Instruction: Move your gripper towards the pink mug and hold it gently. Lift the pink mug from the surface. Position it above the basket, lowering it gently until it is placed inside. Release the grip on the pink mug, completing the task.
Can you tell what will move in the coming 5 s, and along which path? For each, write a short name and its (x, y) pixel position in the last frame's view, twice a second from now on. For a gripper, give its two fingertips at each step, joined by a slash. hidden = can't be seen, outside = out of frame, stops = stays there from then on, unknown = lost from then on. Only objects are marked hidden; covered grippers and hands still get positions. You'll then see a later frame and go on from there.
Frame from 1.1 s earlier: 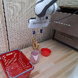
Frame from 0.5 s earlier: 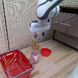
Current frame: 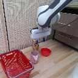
pink mug: (34, 57) (34, 57) (34, 57) (35, 57) (36, 56) (36, 51) (36, 43) (33, 36) (27, 34) (19, 39) (14, 49)
gripper: (44, 41)/(38, 42) (43, 48)/(37, 50) (43, 54)/(37, 57) (42, 55)/(38, 57) (40, 55)/(40, 55) (40, 49)/(40, 49) (40, 42)/(40, 42) (38, 32)/(38, 32) (32, 31)/(31, 31) (24, 36)/(24, 37) (19, 46)/(19, 46)

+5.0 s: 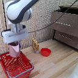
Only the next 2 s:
pink mug: (14, 49) (13, 57) (13, 60) (13, 63) (13, 65)
red plastic basket: (16, 66) (16, 66) (18, 66) (19, 66) (19, 65)
gripper: (19, 46)/(19, 46) (17, 54)/(17, 54) (16, 59)/(16, 59) (17, 58)/(14, 59) unknown

